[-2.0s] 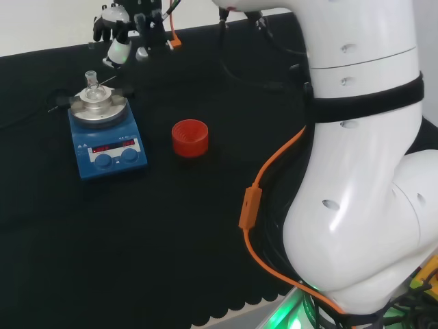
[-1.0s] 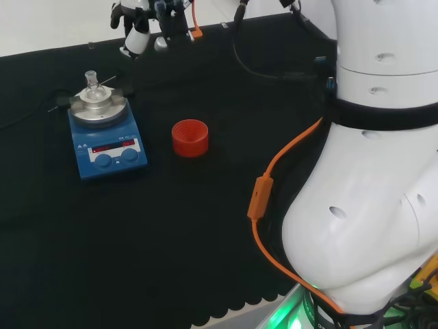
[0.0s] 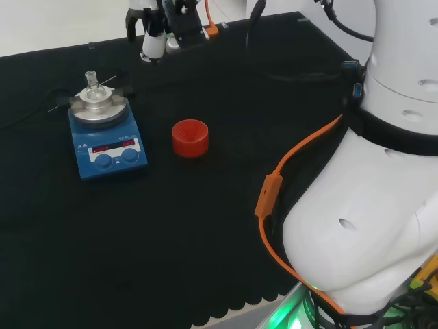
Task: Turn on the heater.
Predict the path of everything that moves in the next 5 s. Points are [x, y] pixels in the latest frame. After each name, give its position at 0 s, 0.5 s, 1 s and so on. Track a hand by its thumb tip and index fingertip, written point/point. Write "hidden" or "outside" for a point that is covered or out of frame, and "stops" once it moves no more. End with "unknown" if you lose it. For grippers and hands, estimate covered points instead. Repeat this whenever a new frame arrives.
black and white robot hand: [154, 64]/[131, 40] [153, 70]/[126, 55] [153, 77]/[120, 70] [152, 84]/[115, 85] [153, 87]/[116, 90] [153, 91]/[117, 95] [154, 95]/[118, 99] [151, 106]/[113, 110] [146, 114]/[105, 119] [140, 122]/[101, 127] [139, 130]/[101, 135]

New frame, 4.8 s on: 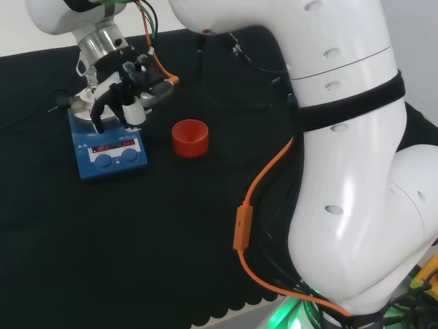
black and white robot hand: [138, 127]/[100, 132] [140, 134]/[102, 140] [140, 137]/[103, 145] [139, 137]/[102, 144] [139, 138]/[103, 146] [140, 141]/[104, 149] [140, 144]/[104, 152] [140, 147]/[103, 155] [140, 149]/[104, 157] stops

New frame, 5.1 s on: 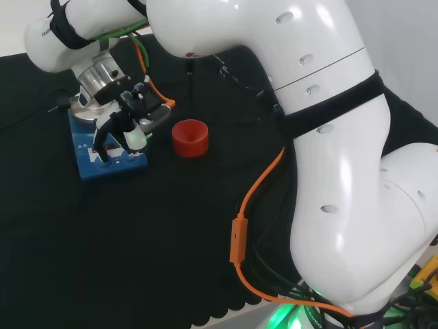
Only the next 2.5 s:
black and white robot hand: [140, 151]/[105, 160] [140, 149]/[103, 157] [140, 149]/[103, 157] [140, 149]/[103, 158] [138, 152]/[101, 160] [140, 142]/[101, 150]

